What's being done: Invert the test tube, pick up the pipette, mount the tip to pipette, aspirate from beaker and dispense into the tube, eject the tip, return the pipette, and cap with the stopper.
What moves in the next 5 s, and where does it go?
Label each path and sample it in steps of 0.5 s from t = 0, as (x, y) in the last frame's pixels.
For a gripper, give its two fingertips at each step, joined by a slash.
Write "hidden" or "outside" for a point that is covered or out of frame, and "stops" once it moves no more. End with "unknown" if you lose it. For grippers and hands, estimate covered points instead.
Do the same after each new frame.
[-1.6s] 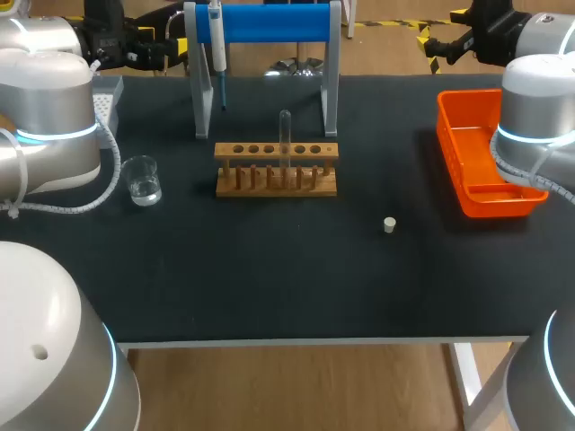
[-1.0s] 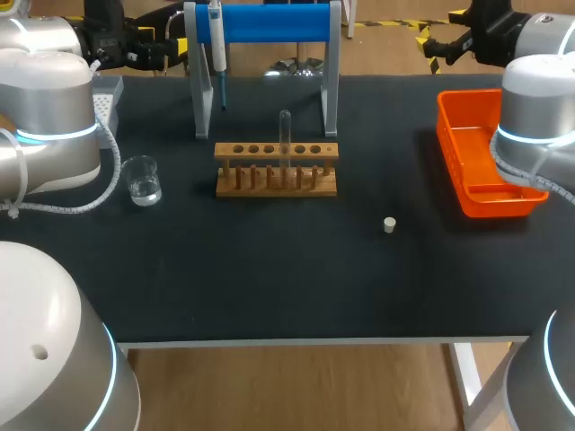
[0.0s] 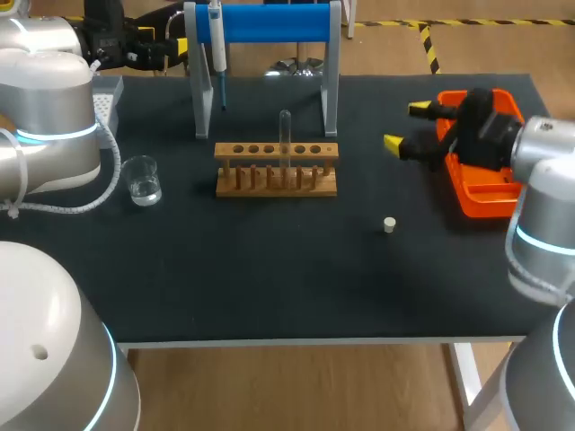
robot's left gripper: (155, 32)/(184, 41) (155, 32)/(184, 41) (163, 33)/(192, 46) (191, 85)/(221, 107) (205, 116)/(235, 142) (207, 124)/(237, 149) (207, 124)/(236, 149) (207, 124)/(236, 149) (212, 131)/(239, 157) (216, 136)/(240, 164) (214, 136)/(238, 164)
robot's right gripper: (383, 137)/(405, 109) (373, 159)/(394, 129) (374, 159)/(395, 129) (374, 159)/(395, 129) (374, 159)/(395, 129) (373, 159)/(394, 129) (368, 156)/(388, 125) (347, 140)/(357, 108) (325, 141)/(329, 109) (313, 145)/(315, 113) (299, 143)/(297, 112)

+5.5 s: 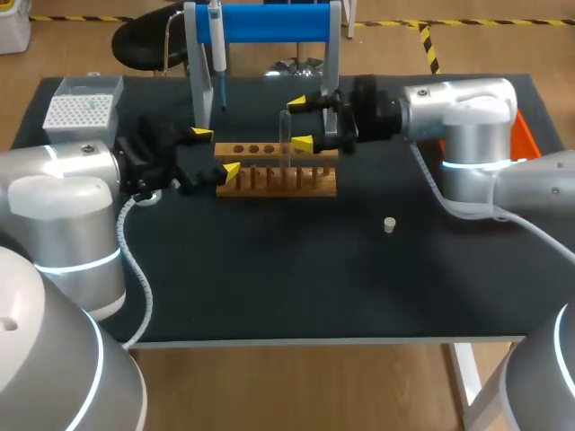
clear glass test tube: (285, 145) (285, 145) (285, 145) (285, 145) (286, 144) (286, 141) (286, 138) (286, 135) (287, 132) (285, 128) (286, 124)
robot's right gripper: (288, 142)/(284, 111) (280, 144)/(275, 115) (274, 138)/(271, 122) (272, 137)/(270, 126) (273, 134)/(272, 128) (273, 131)/(272, 125) (272, 127)/(271, 121) (273, 124)/(272, 117) (274, 119)/(272, 112) (272, 113)/(271, 106) (272, 108)/(270, 100)

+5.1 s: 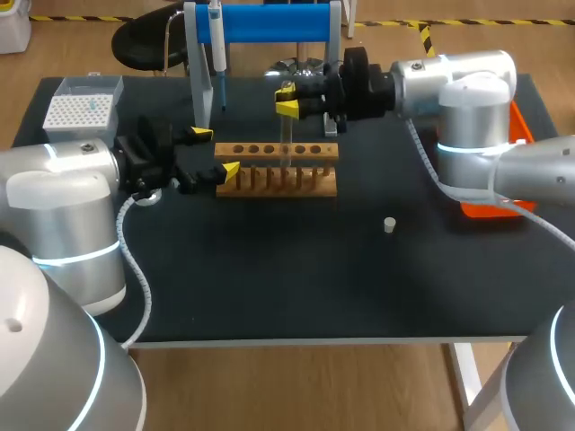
clear glass test tube: (287, 123) (302, 128) (314, 133) (314, 132) (316, 136) (319, 141) stops
robot's right gripper: (274, 107)/(272, 99) (296, 113)/(295, 105) (300, 116)/(299, 108) (300, 106)/(300, 101) (301, 96)/(302, 97) (303, 105)/(303, 110) (303, 110)/(303, 117) stops

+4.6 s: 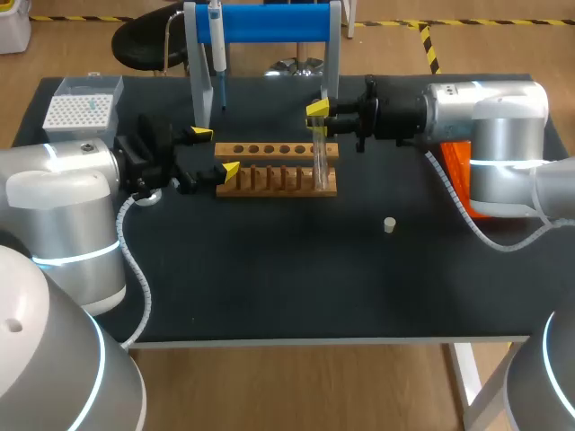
robot's left gripper: (214, 136)/(237, 164) (214, 136)/(237, 164) (217, 121)/(239, 156) (222, 118)/(237, 166) (238, 111)/(244, 162) (263, 128)/(264, 169) (284, 141)/(284, 177) (319, 146)/(314, 181) (336, 149)/(331, 181) (339, 153)/(336, 175) (338, 152)/(335, 173)

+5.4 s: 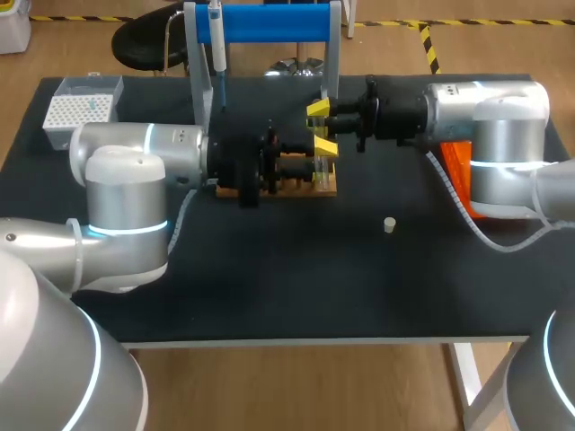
clear glass test tube: (321, 145) (321, 145) (321, 144) (321, 144) (321, 144) (321, 144) (314, 135) (309, 129) (300, 119) (291, 104) (289, 98)
robot's left gripper: (337, 155)/(335, 170) (337, 158)/(336, 167) (338, 160)/(337, 168) (337, 159)/(336, 167) (337, 159)/(336, 167) (337, 159)/(336, 167) (337, 158)/(336, 166) (325, 126)/(324, 137) (320, 115)/(319, 127) (303, 79)/(303, 88) (303, 76)/(303, 83)
robot's right gripper: (304, 113)/(304, 122) (304, 113)/(304, 121) (304, 110)/(304, 124) (305, 98)/(303, 135) (342, 113)/(342, 131) (362, 145)/(366, 138) stops

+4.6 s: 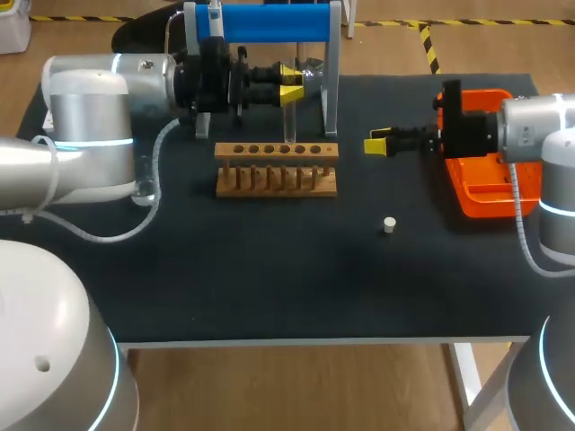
robot's right gripper: (362, 146)/(367, 138) (362, 146)/(367, 138) (362, 146)/(367, 138) (356, 153)/(364, 136) (330, 178)/(344, 150) (315, 174)/(333, 145) (311, 180)/(330, 152) (306, 182)/(327, 154) stops

